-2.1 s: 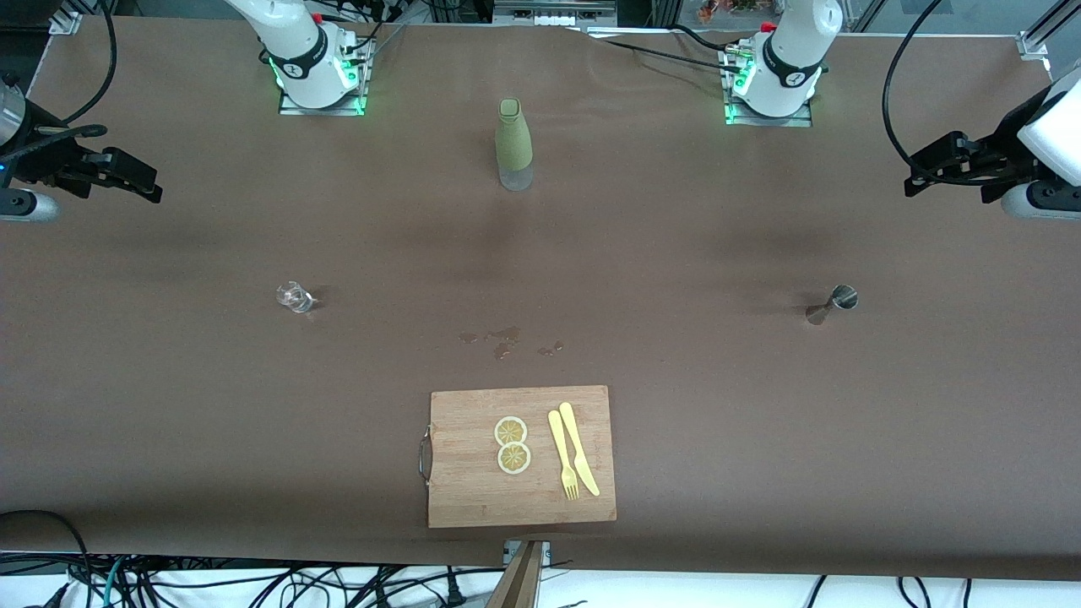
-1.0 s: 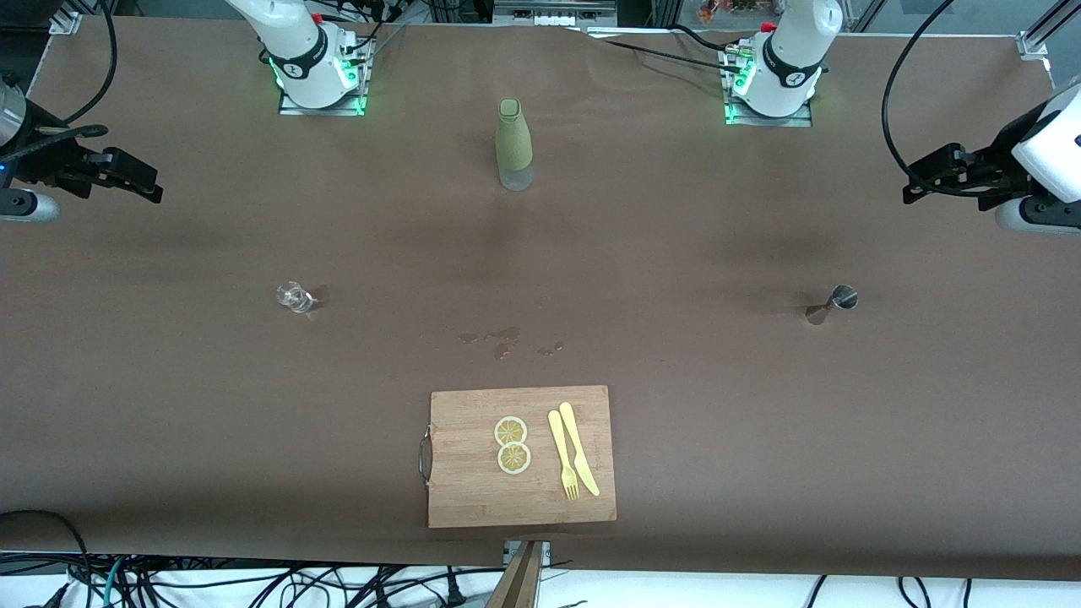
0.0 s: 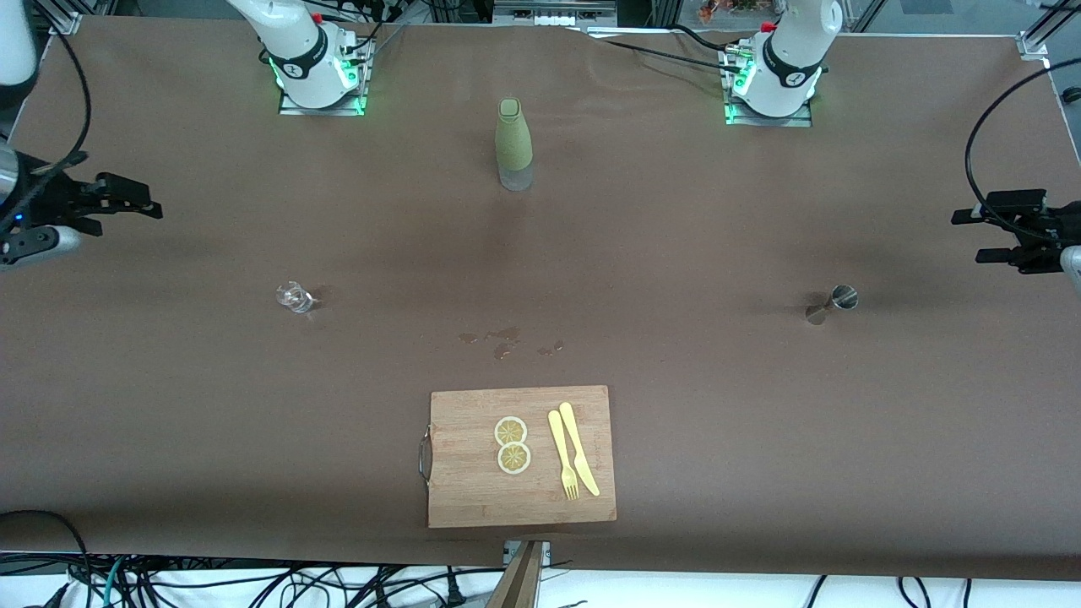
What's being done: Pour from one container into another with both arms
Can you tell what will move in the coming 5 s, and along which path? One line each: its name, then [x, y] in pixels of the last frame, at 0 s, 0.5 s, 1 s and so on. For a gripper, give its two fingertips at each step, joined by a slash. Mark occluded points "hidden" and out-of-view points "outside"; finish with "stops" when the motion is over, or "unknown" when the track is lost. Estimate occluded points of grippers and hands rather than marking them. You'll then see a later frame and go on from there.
small clear glass cup: [296, 299] [296, 299] [296, 299] [296, 299] [296, 299] [296, 299] [296, 299] [296, 298] [302, 299] [328, 308] [405, 313]
metal jigger: [831, 306] [831, 306] [831, 306] [831, 306] [831, 306] [831, 306] [831, 306] [831, 305] [828, 305] [814, 309] [738, 324]
robot's left gripper: [954, 219]/[976, 254] [931, 232]/[928, 276] [883, 256]/[882, 301] [854, 278]/[863, 321] [822, 287]/[830, 329] [820, 288]/[827, 330] [819, 290]/[826, 328] [817, 298]/[821, 319] [818, 302]/[820, 313] [806, 306]/[807, 316] [736, 321]/[735, 333]
robot's right gripper: [101, 230]/[157, 213] [113, 268]/[143, 231] [168, 311]/[179, 263] [217, 326]/[227, 280] [267, 314]/[280, 272] [297, 320]/[310, 280] [301, 323]/[316, 285] [313, 319]/[323, 292] [321, 308]/[323, 301] [350, 317]/[352, 310] [436, 320]/[436, 312]

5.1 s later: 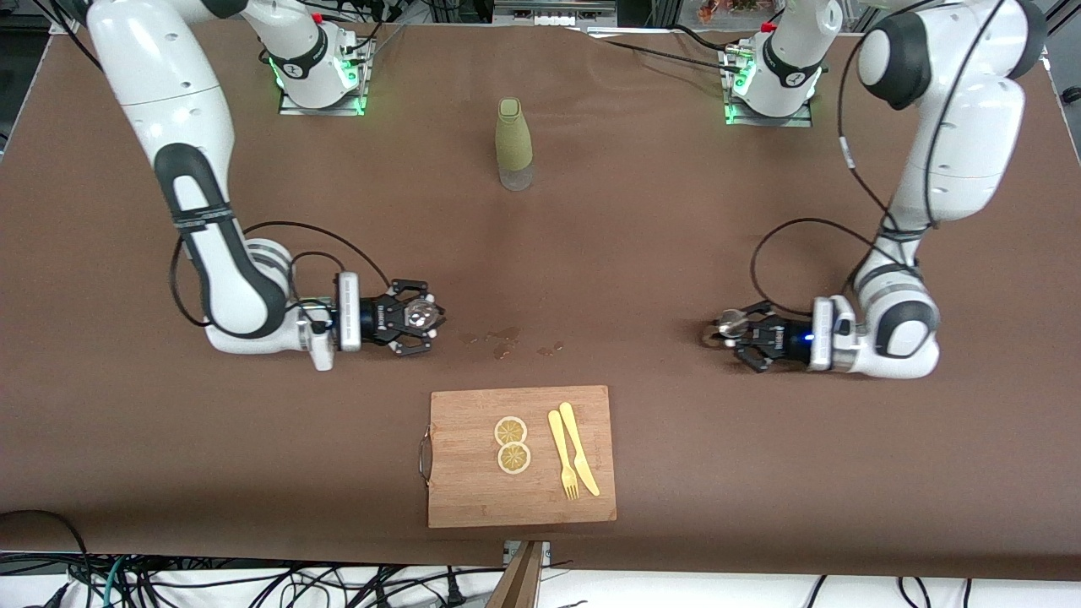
small clear glass cup: [421, 314] [482, 316] [492, 305] [499, 300] [504, 300] [509, 300] [514, 301] [520, 300] [520, 301] [515, 303] [487, 308]
metal jigger: [723, 328] [610, 323] [575, 317] [556, 314] [547, 313] [540, 312] [535, 311] [535, 311] [535, 311] [535, 311] [546, 315]
robot's left gripper: [714, 325]/[712, 336] [605, 317]/[603, 329] [575, 309]/[573, 320] [557, 310]/[555, 321] [545, 310]/[543, 322] stops
robot's right gripper: [451, 319]/[451, 311] [512, 322]/[511, 314] [516, 310]/[515, 301] [519, 304]/[519, 295] [526, 301]/[525, 293] [527, 305]/[527, 296] [523, 305]/[523, 297] stops

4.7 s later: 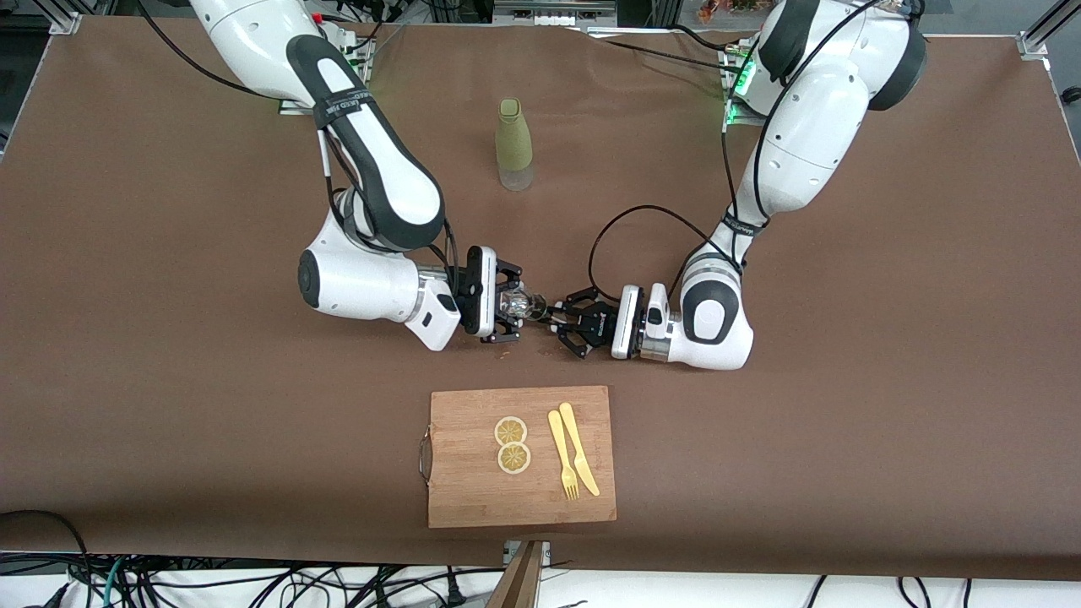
small clear glass cup: [513, 304] [467, 310] [383, 308] [326, 301] [328, 296] [339, 297] [344, 300] stops
metal jigger: [535, 311] [555, 319] [642, 326] [726, 321] [762, 310] [782, 305] [792, 302] [799, 304] stops
robot's left gripper: [540, 310]/[538, 321] [557, 318]/[555, 329] [631, 327]/[629, 338] [723, 319]/[722, 330] [756, 309]/[754, 318] [779, 303]/[778, 313] [783, 300]/[782, 309] [792, 300]/[790, 310] [796, 291]/[793, 319] [815, 298]/[811, 339] [889, 294]/[884, 342]
robot's right gripper: [533, 311]/[533, 303] [495, 313]/[494, 304] [414, 311]/[412, 302] [352, 305]/[351, 297] [357, 299]/[356, 291] [367, 301]/[366, 294] [371, 304]/[371, 297] [374, 304]/[373, 297] [369, 318]/[369, 284] [331, 322]/[330, 280] [270, 313]/[266, 267]

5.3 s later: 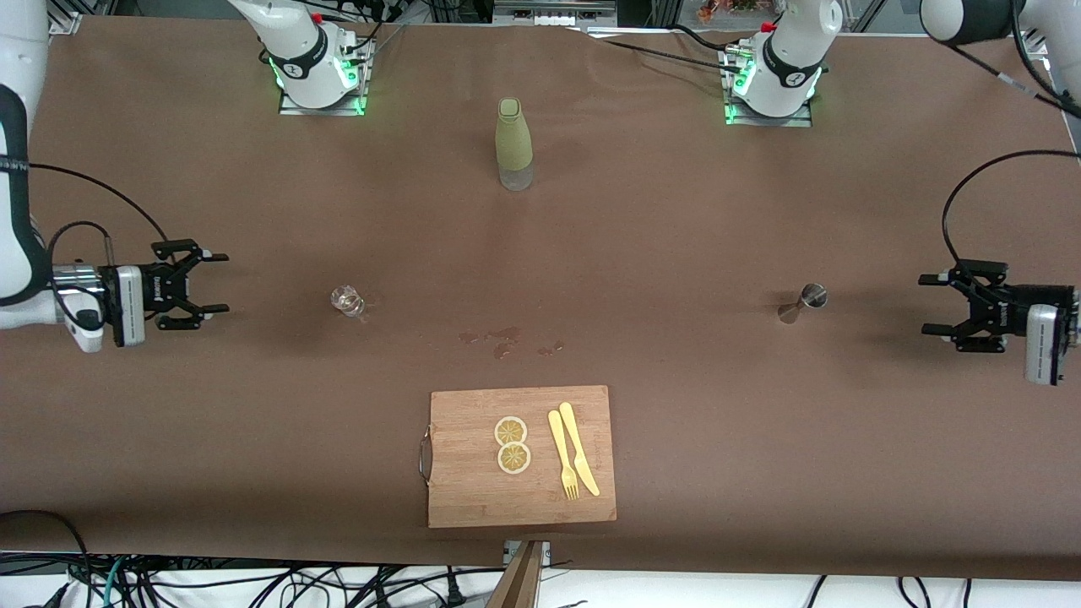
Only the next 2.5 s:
robot's left gripper: [918, 282]/[921, 327] [913, 254]/[930, 287] [880, 222]/[927, 251] [907, 217]/[971, 236] [913, 231]/[982, 233] [895, 237]/[962, 235]
robot's right gripper: [229, 306]/[228, 259] [173, 278]/[194, 235] [114, 220]/[165, 195] [83, 206]/[146, 205] [71, 207]/[135, 210] [68, 207]/[135, 208]

